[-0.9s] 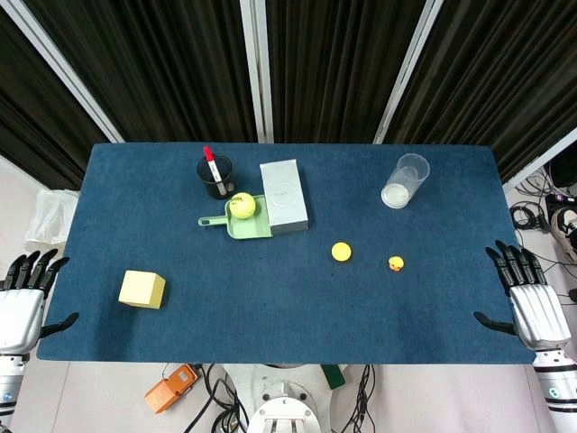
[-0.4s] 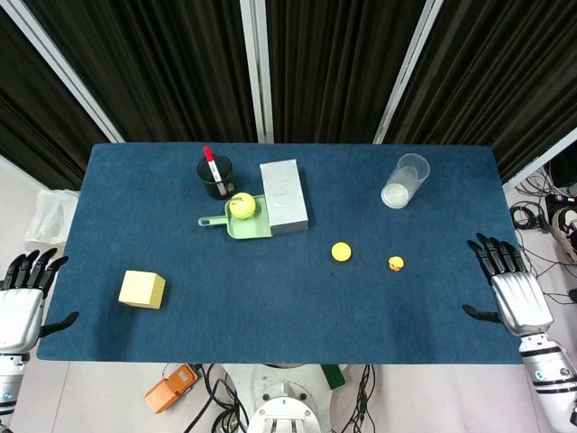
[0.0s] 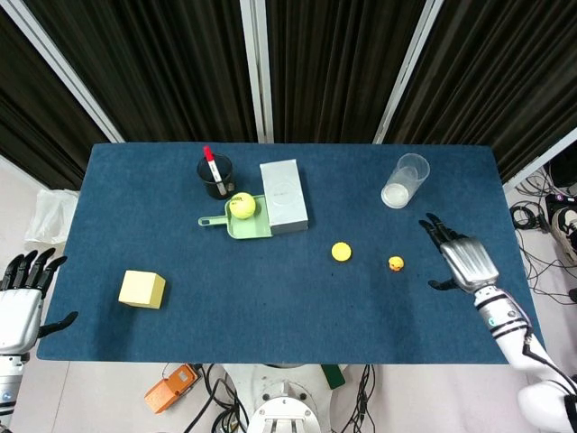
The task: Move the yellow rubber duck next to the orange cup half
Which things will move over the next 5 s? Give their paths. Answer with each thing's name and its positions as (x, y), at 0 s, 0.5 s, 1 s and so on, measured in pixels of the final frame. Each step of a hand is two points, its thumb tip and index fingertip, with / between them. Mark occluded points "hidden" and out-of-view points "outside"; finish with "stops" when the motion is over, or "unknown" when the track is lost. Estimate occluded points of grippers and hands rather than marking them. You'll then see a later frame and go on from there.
yellow rubber duck: (396, 263) (396, 263) (396, 263) (396, 263) (395, 260) (364, 246) (346, 248) (343, 250) stops
right robot hand: (429, 282)/(419, 221) (405, 280)/(395, 249) (399, 272)/(394, 252) (398, 270)/(394, 254) (398, 268)/(394, 251) (368, 255)/(362, 237) (351, 257)/(343, 239) (347, 259)/(339, 241) (345, 258)/(336, 239) (352, 253)/(341, 228) (447, 262)/(449, 207)

